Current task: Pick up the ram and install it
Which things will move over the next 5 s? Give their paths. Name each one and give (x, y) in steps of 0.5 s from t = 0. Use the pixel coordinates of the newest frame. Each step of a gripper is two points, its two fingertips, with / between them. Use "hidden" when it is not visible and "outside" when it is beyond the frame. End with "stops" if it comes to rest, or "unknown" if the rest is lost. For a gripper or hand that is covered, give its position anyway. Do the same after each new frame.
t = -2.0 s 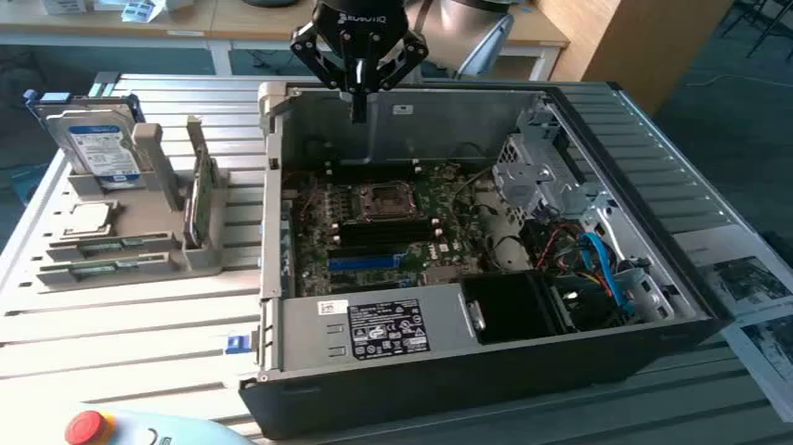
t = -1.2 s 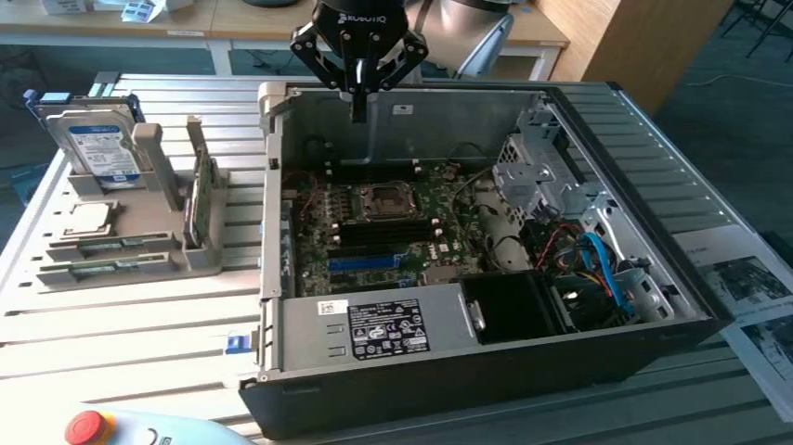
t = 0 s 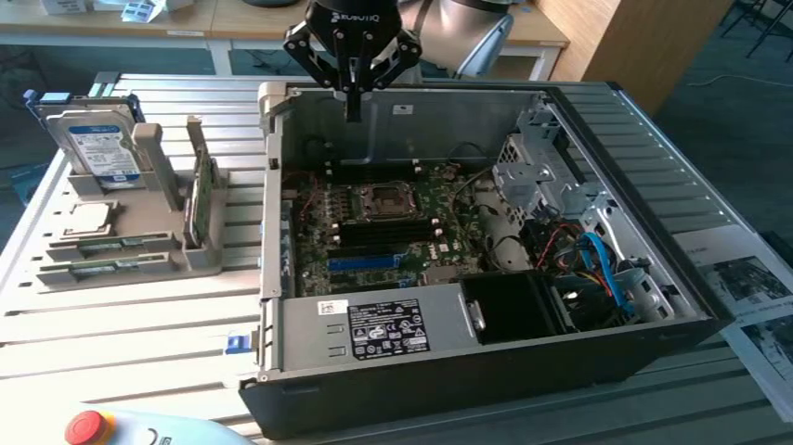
gripper: (351, 119)/(351, 119) (347, 118)/(347, 118) (342, 118)/(342, 118) (338, 118)/(338, 118) (334, 117)/(333, 117) (329, 117)/(329, 117) (326, 117)/(325, 117) (322, 116)/(322, 116) (318, 116)/(317, 116) (314, 115)/(314, 115) (310, 114)/(310, 114)

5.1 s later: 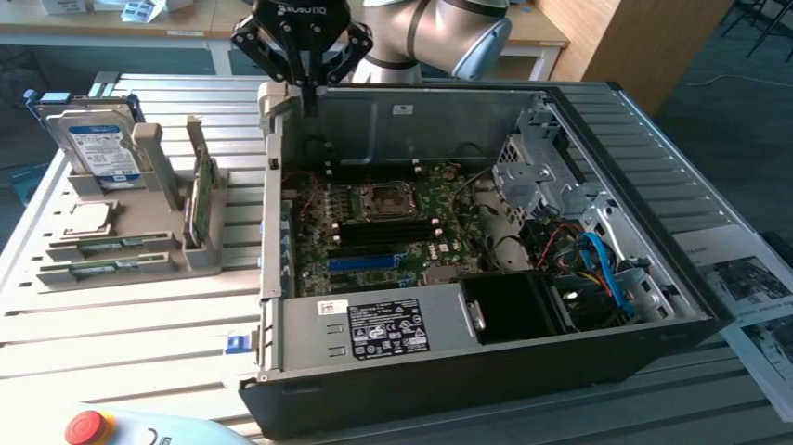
gripper: (309, 114)/(309, 114) (305, 113)/(305, 113) (301, 113)/(301, 113) (296, 112)/(296, 112) (291, 112)/(291, 112) (286, 111)/(286, 111) (280, 111)/(280, 111) (274, 110)/(273, 110) (267, 109)/(267, 109) (261, 109)/(261, 109) (254, 108)/(254, 108)

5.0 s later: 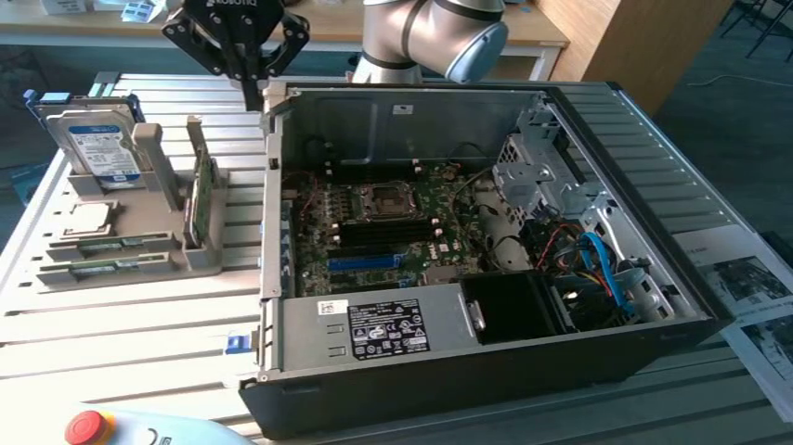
gripper: (254, 108)/(254, 108) (247, 107)/(247, 107) (240, 107)/(240, 107) (233, 106)/(233, 106) (227, 105)/(227, 105) (220, 104)/(220, 104) (214, 103)/(213, 103) (206, 101)/(206, 101) (198, 100)/(198, 100) (191, 99)/(191, 99) (184, 98)/(184, 98)

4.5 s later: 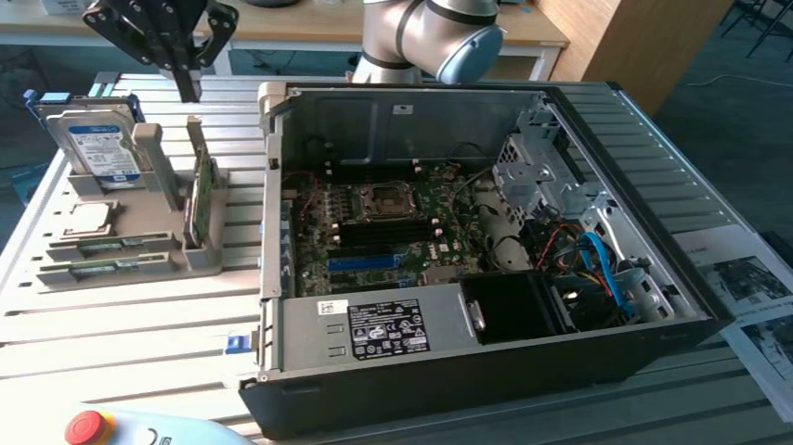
gripper: (191, 99)/(191, 99) (184, 98)/(184, 98) (176, 97)/(176, 97) (171, 97)/(171, 97) (164, 96)/(163, 96) (155, 95)/(155, 95) (147, 94)/(147, 94) (139, 93)/(139, 93) (132, 92)/(132, 92) (124, 91)/(124, 91) (122, 91)/(121, 91)

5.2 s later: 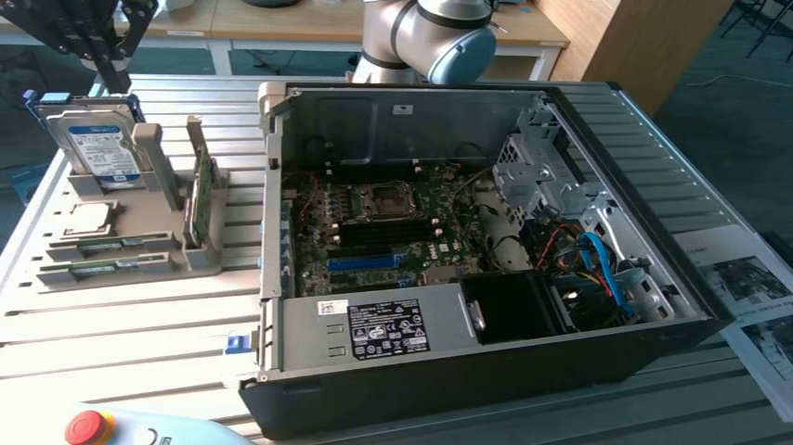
gripper: (120, 91)/(120, 91) (116, 90)/(116, 90) (109, 89)/(108, 89) (101, 89)/(101, 89) (93, 89)/(93, 89) (86, 88)/(86, 88) (85, 88)/(85, 88) stops

